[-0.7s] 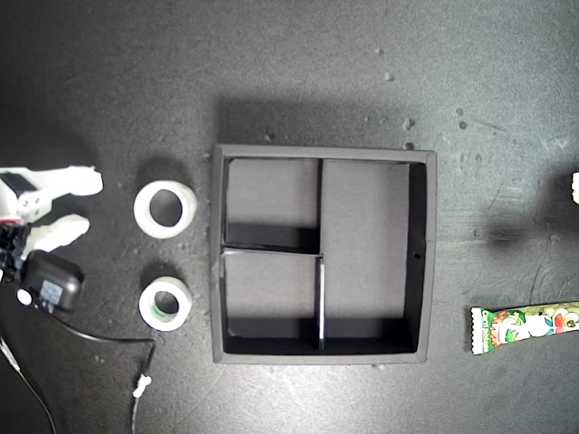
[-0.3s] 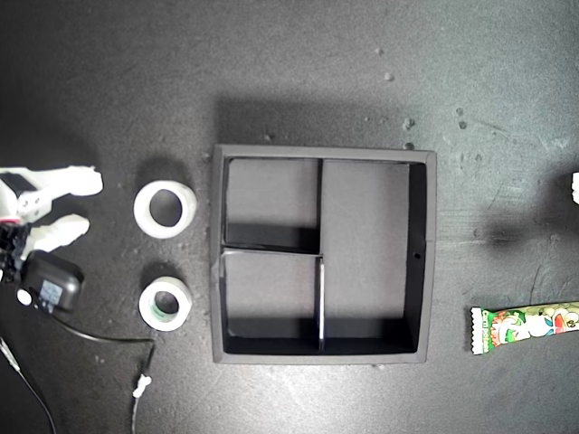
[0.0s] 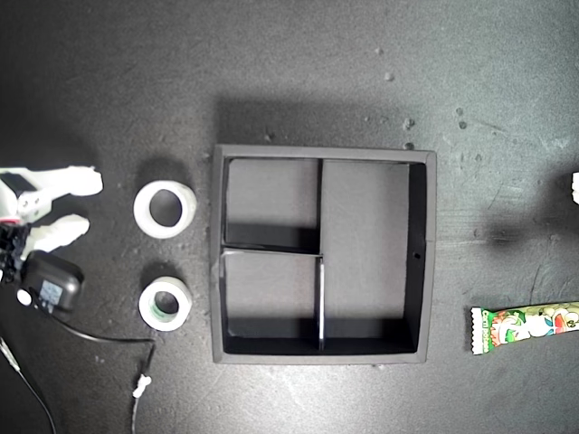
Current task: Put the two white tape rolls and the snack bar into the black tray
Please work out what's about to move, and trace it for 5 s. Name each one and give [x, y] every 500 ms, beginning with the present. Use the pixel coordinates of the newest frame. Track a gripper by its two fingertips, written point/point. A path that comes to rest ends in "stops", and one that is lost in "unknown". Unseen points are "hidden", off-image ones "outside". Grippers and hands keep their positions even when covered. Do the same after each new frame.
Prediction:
large white tape roll: [165, 209] [165, 209] [165, 209] [165, 209] [165, 209] [165, 209] [185, 212] [250, 217] [280, 209] [275, 194] hidden
robot's left gripper: [81, 222]/[89, 201] [82, 223]/[88, 201] [98, 223]/[101, 198] [140, 256]/[145, 246] [143, 253]/[164, 234] [139, 236]/[159, 217] [152, 227]/[154, 224] [231, 252]/[234, 250] [257, 224]/[259, 223] [253, 217]/[274, 199] [200, 257]/[225, 231]
robot's right gripper: [577, 203]/[577, 202] [577, 203]/[577, 202] [576, 192]/[576, 192] [535, 214]/[535, 214] [536, 207]/[536, 206] [531, 223]/[531, 222] [568, 207]/[569, 206] [545, 261]/[545, 260] [495, 380]/[490, 350] [552, 373]/[546, 321] [553, 338]/[553, 334]

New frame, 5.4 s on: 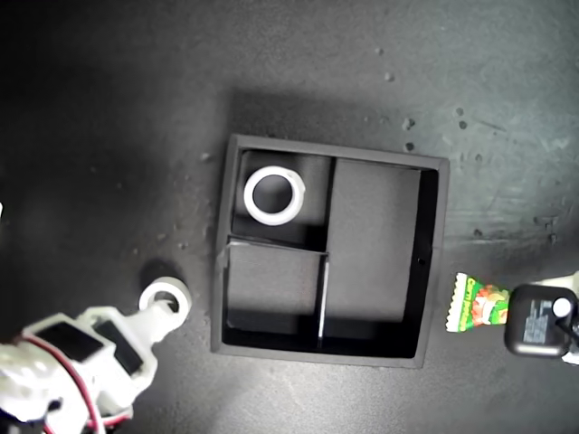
small white tape roll: [166, 304] [166, 304] [166, 304] [166, 304] [160, 301] [147, 296] [206, 299] [274, 293] [283, 297] stops
green wrapped snack bar: [556, 312] [482, 267] [421, 233] [416, 243] [413, 246] [414, 239] [384, 244] stops
robot's left gripper: [126, 341]/[146, 323] [100, 352]/[119, 337] [128, 346]/[147, 331] [137, 326]/[154, 311] [142, 330]/[159, 315] [144, 313]/[147, 310] [182, 313]/[184, 311] [249, 312]/[259, 306] [236, 310]/[261, 293] [61, 222]/[61, 221] [82, 238]/[82, 237]
robot's right gripper: [526, 323]/[527, 319] [481, 257]/[482, 252] [385, 276]/[382, 274] [385, 294]/[382, 293] [386, 276]/[383, 274] [396, 264]/[393, 262] [413, 297]/[373, 271] [472, 249]/[472, 249] [505, 180]/[505, 179] outside outside

